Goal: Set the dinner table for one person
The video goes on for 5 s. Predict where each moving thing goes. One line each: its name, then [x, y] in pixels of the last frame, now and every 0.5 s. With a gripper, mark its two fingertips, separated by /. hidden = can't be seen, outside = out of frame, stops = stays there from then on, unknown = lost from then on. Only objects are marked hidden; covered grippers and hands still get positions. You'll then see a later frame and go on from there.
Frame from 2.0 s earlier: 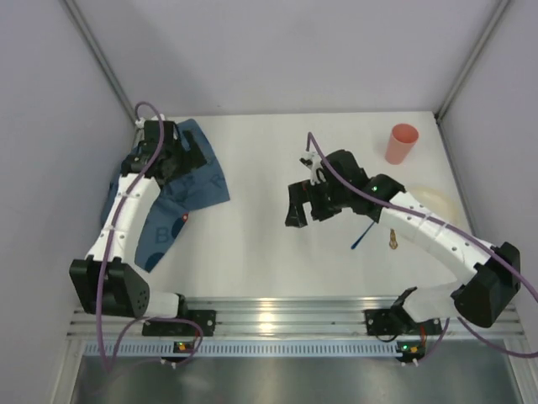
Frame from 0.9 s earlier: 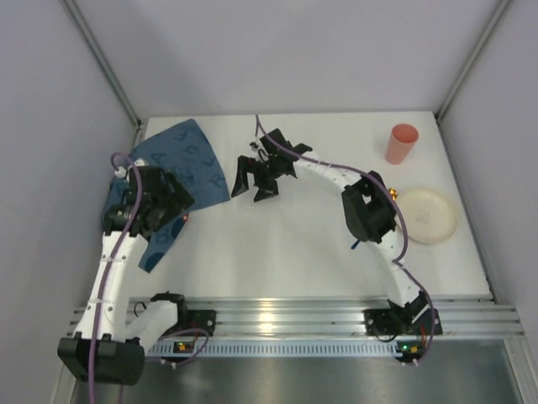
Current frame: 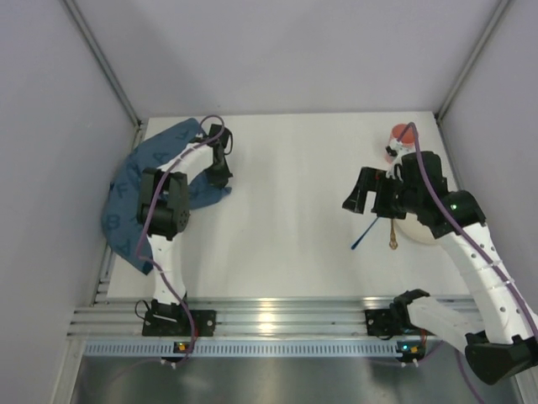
blue letter-print placemat: [163, 192] [200, 208] [243, 219] [253, 220] [261, 216] [272, 201] [282, 204] [284, 205] [284, 201] [280, 198] [277, 197]
robot's left gripper: [222, 188]/[222, 188] [288, 202]/[288, 202] [293, 216]/[320, 223] [207, 200]/[236, 193] [199, 225]/[218, 221] [217, 192]/[233, 188] [229, 210]/[245, 206] [227, 197]/[244, 193] [229, 190]/[247, 189] [223, 184]/[244, 181] [219, 178]/[245, 175]
robot's right gripper: [345, 204]/[373, 208] [345, 200]/[375, 205] [346, 200]/[376, 204] [335, 196]/[362, 200] [327, 196]/[353, 202] [335, 202]/[362, 208] [339, 190]/[367, 197] [346, 192]/[375, 198] [357, 205]/[386, 214] [367, 215]/[396, 227] [367, 215]/[390, 232]

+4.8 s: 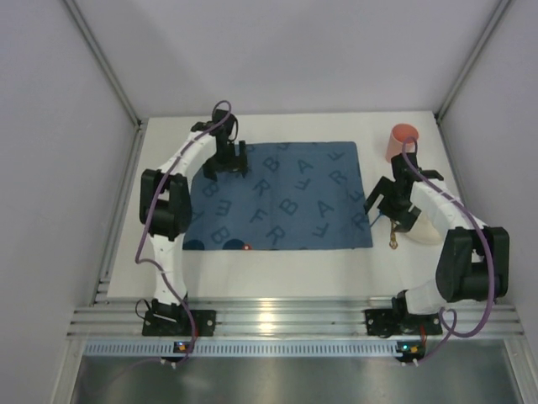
blue fork: [372, 224] [372, 224] [376, 224] [384, 220] [378, 199] [297, 175] [237, 189] [215, 201] [219, 205] stops
robot's left gripper: [217, 180]/[243, 177] [222, 192]/[249, 190] [217, 200]/[245, 198] [216, 204]/[244, 203] [222, 205]/[249, 202] [190, 195]/[220, 186] [163, 223]/[194, 209] [152, 233]/[184, 218] [165, 227]/[197, 214] [219, 199]/[249, 194] [231, 198]/[261, 194]
robot's right gripper: [368, 214]/[394, 230] [370, 216]/[386, 230] [381, 221]/[383, 223] [386, 219]/[386, 219] [396, 181]/[396, 181] [292, 167]/[292, 167] [224, 176]/[224, 176] [216, 196]/[216, 196] [219, 187]/[237, 194] [347, 158]/[371, 167] [385, 166]/[409, 175]

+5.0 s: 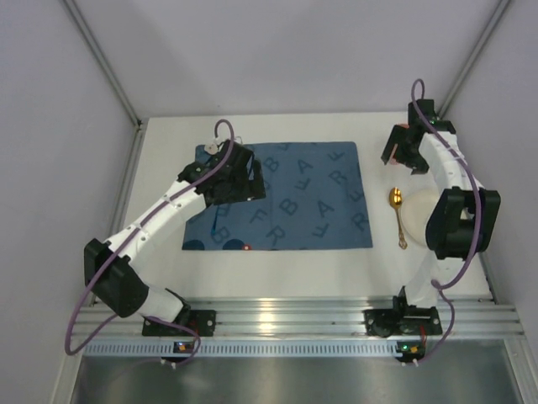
pink cup: [402, 143] [402, 143] [402, 143] [399, 143] [378, 133] [346, 144] [339, 154] stops
robot's left gripper: [231, 199]/[261, 194] [232, 204]/[261, 200] [231, 204]/[261, 200] [229, 203]/[258, 198] [229, 204]/[259, 200] [232, 204]/[262, 201] [231, 203]/[261, 200] [230, 203]/[260, 201] [231, 203]/[261, 203] [230, 214]/[258, 215] [232, 217]/[259, 218]
robot's right gripper: [387, 164]/[411, 172] [412, 133]/[432, 148] [411, 129]/[425, 140] [414, 144]/[417, 146] [404, 138]/[404, 139] [349, 143]/[350, 143] [353, 148]/[354, 148] [345, 146]/[369, 151] [422, 186]/[446, 209] [436, 231]/[449, 262] [431, 237]/[436, 267]

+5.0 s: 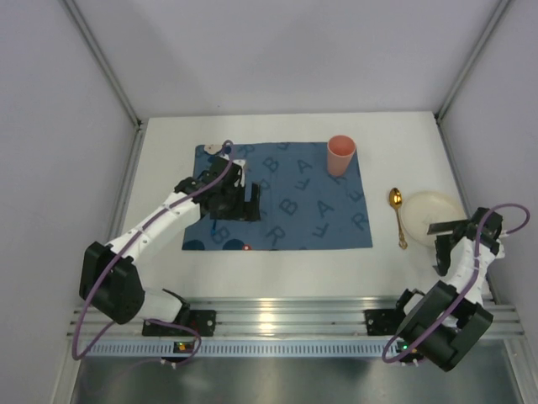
cream plate: [433, 219] [433, 219] [431, 211] [444, 170] [366, 147] [297, 160] [272, 188] [270, 199] stops
robot's left gripper: [232, 218]/[259, 219] [231, 220]/[258, 221] [233, 218]/[260, 220] [235, 213]/[262, 214] [224, 204]/[253, 203] [196, 212]/[225, 203] [184, 224]/[213, 211] [184, 228]/[214, 215] [195, 225]/[223, 214] [205, 233]/[233, 223] [207, 233]/[234, 223]
robot's right gripper: [431, 236]/[436, 266] [431, 239]/[435, 267] [438, 237]/[439, 241] [452, 209]/[452, 209] [391, 162]/[391, 162] [320, 169]/[320, 169] [299, 194]/[299, 194] [289, 200]/[307, 206] [324, 150]/[347, 156] [389, 203]/[413, 212] [390, 214]/[412, 222]

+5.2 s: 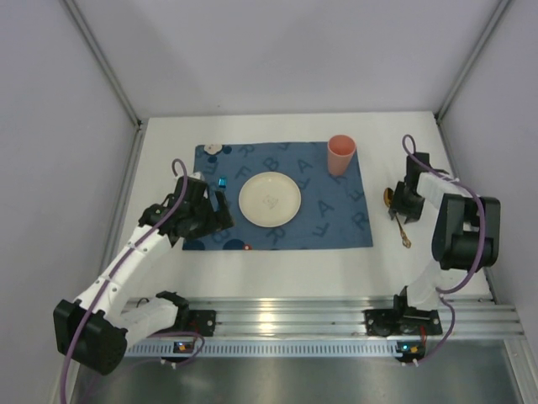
gold spoon: [396, 215] [395, 214] [394, 212] [376, 184] [331, 191] [316, 203] [315, 201] [316, 196] stops
robot's left gripper: [207, 233]/[234, 223] [208, 232]/[235, 223] [210, 225]/[238, 216] [212, 218]/[240, 210] [210, 217]/[238, 210] [196, 221]/[226, 214] [193, 220]/[224, 213] [195, 219]/[225, 212] [195, 219]/[225, 211] [199, 202]/[228, 194] [186, 178]/[218, 174]
robot's right gripper: [394, 218]/[405, 222] [394, 212]/[395, 213] [395, 212]/[396, 212] [388, 172]/[388, 172] [332, 190]/[332, 190] [315, 203]/[315, 203] [315, 197]/[315, 197] [310, 187]/[322, 187] [299, 184]/[317, 182] [315, 209]/[342, 200] [342, 217]/[373, 212]

